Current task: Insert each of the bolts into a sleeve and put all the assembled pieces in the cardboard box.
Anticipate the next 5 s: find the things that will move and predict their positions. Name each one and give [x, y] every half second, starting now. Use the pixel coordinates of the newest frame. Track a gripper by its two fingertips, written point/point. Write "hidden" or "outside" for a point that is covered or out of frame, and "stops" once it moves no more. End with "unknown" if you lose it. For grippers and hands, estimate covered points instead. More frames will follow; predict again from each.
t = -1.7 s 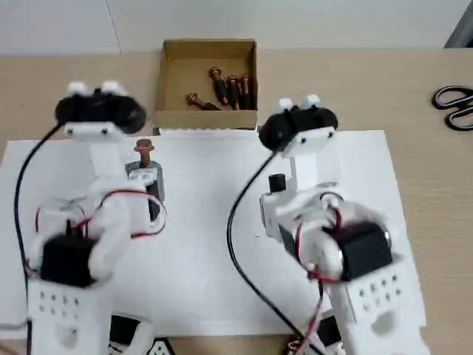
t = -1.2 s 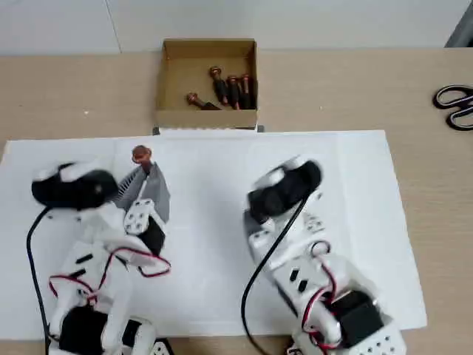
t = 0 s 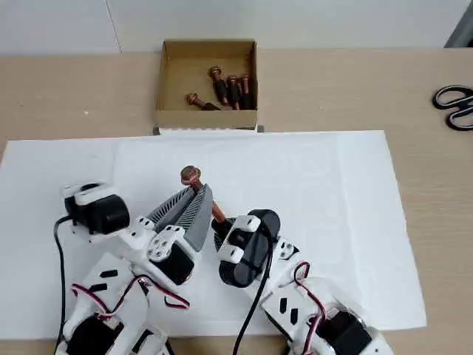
copper bolt: [204, 195] [211, 206] [218, 217] [220, 223] [224, 225] [231, 225] [249, 213] [278, 201] [295, 198] [296, 199] hidden
black sleeve: [223, 228] [223, 227] [223, 226] [222, 226] [226, 227] [231, 225] [249, 213] [277, 201] [294, 198] [294, 198] hidden
left gripper: [193, 186]/[206, 184] [201, 199]/[216, 198] [210, 212]/[226, 212] [213, 217]/[230, 218] [203, 213]/[231, 222] [186, 206]/[218, 219] [149, 191]/[155, 192] [146, 190]/[152, 191] [152, 193]/[158, 193] [157, 195]/[163, 195] [157, 195]/[163, 195]
right gripper: [216, 234]/[231, 219] [216, 232]/[231, 217] [217, 230]/[232, 216] [217, 231]/[231, 216] [219, 230]/[233, 215] [223, 227]/[238, 212] [241, 217]/[257, 204] [268, 203]/[286, 195] [284, 198]/[302, 193] [285, 199]/[303, 194] [287, 145]/[305, 140]

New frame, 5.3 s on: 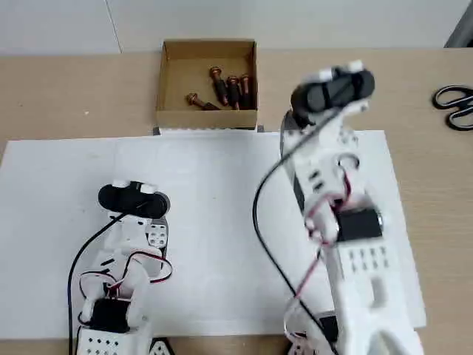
right gripper: [288, 112]/[306, 108] [276, 90]/[292, 86] [231, 78]/[245, 72] [222, 84]/[236, 74] [212, 90]/[226, 75] [211, 94]/[225, 76] [244, 91]/[258, 79] [277, 89]/[292, 82] [319, 122]/[330, 121] [313, 182]/[322, 181] [308, 206]/[316, 206]

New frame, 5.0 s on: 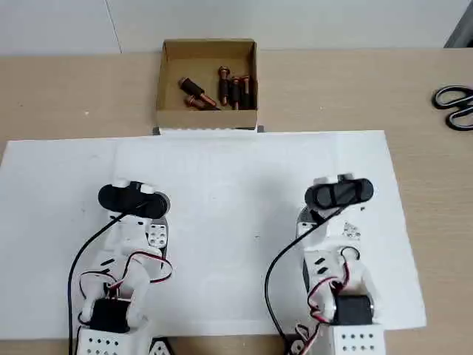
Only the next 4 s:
right gripper: [308, 206]/[316, 206] [304, 213]/[311, 212] stops

